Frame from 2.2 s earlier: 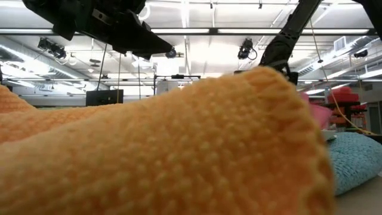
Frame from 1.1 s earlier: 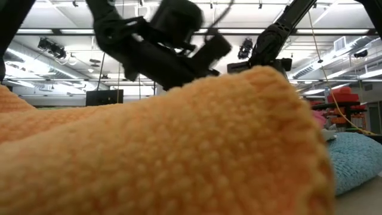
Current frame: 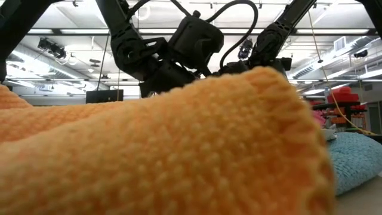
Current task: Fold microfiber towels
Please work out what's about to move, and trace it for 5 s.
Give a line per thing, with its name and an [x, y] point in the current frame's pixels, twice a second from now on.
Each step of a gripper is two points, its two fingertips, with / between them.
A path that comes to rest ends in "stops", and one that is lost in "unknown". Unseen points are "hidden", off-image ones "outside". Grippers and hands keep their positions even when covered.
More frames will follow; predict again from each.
pink microfiber towel: [282, 123] [284, 123] [294, 122] hidden hidden hidden hidden hidden hidden hidden hidden
robot's left gripper: [265, 146]/[266, 146] [263, 149]/[263, 150] [262, 150]/[263, 151] [262, 151]/[262, 151] [261, 152]/[261, 153] [261, 153]/[261, 153] [261, 153]/[261, 153] [261, 153]/[261, 153] [260, 152]/[261, 153] [245, 133]/[246, 134] [259, 123]/[260, 123]
robot's right gripper: [287, 142]/[291, 145] [285, 126]/[294, 134] [317, 131]/[325, 137] [299, 122]/[306, 129] [296, 126]/[301, 129] [306, 138]/[310, 139] [295, 140]/[305, 143] [294, 143]/[297, 144] [284, 132]/[284, 132] [282, 121]/[282, 121] [279, 118]/[279, 118]

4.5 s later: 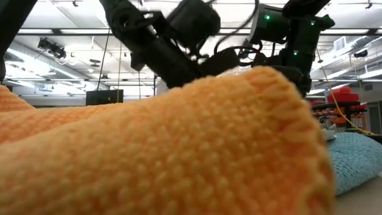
robot's left gripper: [245, 133]/[246, 134] [259, 123]/[260, 123] [258, 142]/[258, 143] [248, 127]/[248, 127] [223, 146]/[223, 146] [230, 145]/[230, 145] [231, 144]/[231, 144] [221, 140]/[221, 141] [217, 132]/[217, 132] [216, 116]/[216, 116] [217, 115]/[217, 115]
robot's right gripper: [282, 121]/[282, 121] [279, 118]/[279, 118] [265, 114]/[265, 114] [264, 123]/[265, 123] [266, 123]/[266, 123] [252, 116]/[252, 116] [238, 121]/[238, 122] [239, 134]/[241, 136] [234, 121]/[240, 126] [234, 94]/[240, 102] [256, 103]/[262, 104]

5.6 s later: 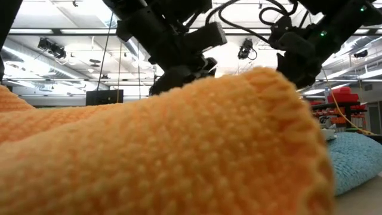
robot's left gripper: [227, 113]/[225, 116] [244, 125]/[236, 142] [241, 135]/[235, 149] [238, 146]/[238, 147] [236, 143]/[235, 144] [234, 138]/[233, 139] [261, 106]/[260, 107] [274, 113]/[274, 114] [290, 117]/[290, 119] [288, 120]/[292, 132] [284, 120]/[291, 134]
robot's right gripper: [265, 97]/[270, 100] [271, 95]/[276, 98] [269, 86]/[275, 90] [265, 110]/[272, 109] [254, 121]/[260, 117] [271, 141]/[275, 137] [274, 145]/[279, 142] [277, 144]/[281, 142] [285, 146]/[285, 143] [288, 148]/[288, 145] [295, 133]/[295, 133]

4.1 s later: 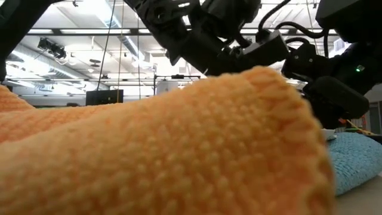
robot's left gripper: [290, 121]/[290, 124] [286, 119]/[292, 133] [285, 120]/[291, 134] [286, 120]/[292, 133] [284, 122]/[289, 135] [279, 105]/[283, 117] [268, 104]/[268, 117] [269, 101]/[270, 107] [289, 116]/[291, 122] [285, 121]/[286, 126] [281, 115]/[283, 122]
robot's right gripper: [285, 147]/[285, 143] [288, 148]/[288, 145] [296, 129]/[296, 130] [306, 102]/[302, 107] [302, 124]/[300, 123] [303, 125]/[302, 124] [303, 126]/[302, 125] [301, 124]/[301, 124] [306, 112]/[304, 113] [281, 113]/[284, 110] [288, 118]/[290, 114]

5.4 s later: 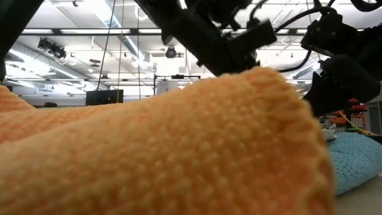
robot's left gripper: [272, 102]/[273, 114] [269, 100]/[265, 106] [277, 118]/[274, 122] [272, 124]/[270, 128] [260, 111]/[257, 112] [275, 109]/[275, 111] [292, 105]/[293, 109] [298, 101]/[300, 105] [289, 60]/[289, 61] [299, 34]/[297, 33] [287, 31]/[285, 30]
robot's right gripper: [288, 119]/[291, 115] [289, 120]/[292, 116] [289, 121]/[292, 118] [288, 123]/[292, 120] [288, 121]/[293, 119] [291, 98]/[295, 100] [318, 79]/[318, 83] [324, 88]/[326, 90] [320, 85]/[320, 89] [303, 88]/[304, 91] [303, 93]/[303, 96]

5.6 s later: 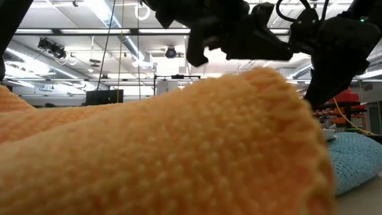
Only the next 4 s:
robot's left gripper: [293, 55]/[292, 56] [294, 52]/[293, 53] [275, 34]/[273, 34] [202, 104]/[199, 102] [215, 131]/[202, 136] [235, 138]/[220, 152] [228, 130]/[220, 136] [241, 120]/[226, 135] [250, 142]/[235, 158]
robot's right gripper: [305, 108]/[305, 111] [304, 112]/[305, 113] [299, 110]/[300, 111] [332, 118]/[329, 117] [334, 99]/[329, 98] [333, 97]/[329, 96] [333, 97]/[329, 96] [332, 96]/[328, 96] [326, 91]/[323, 91]

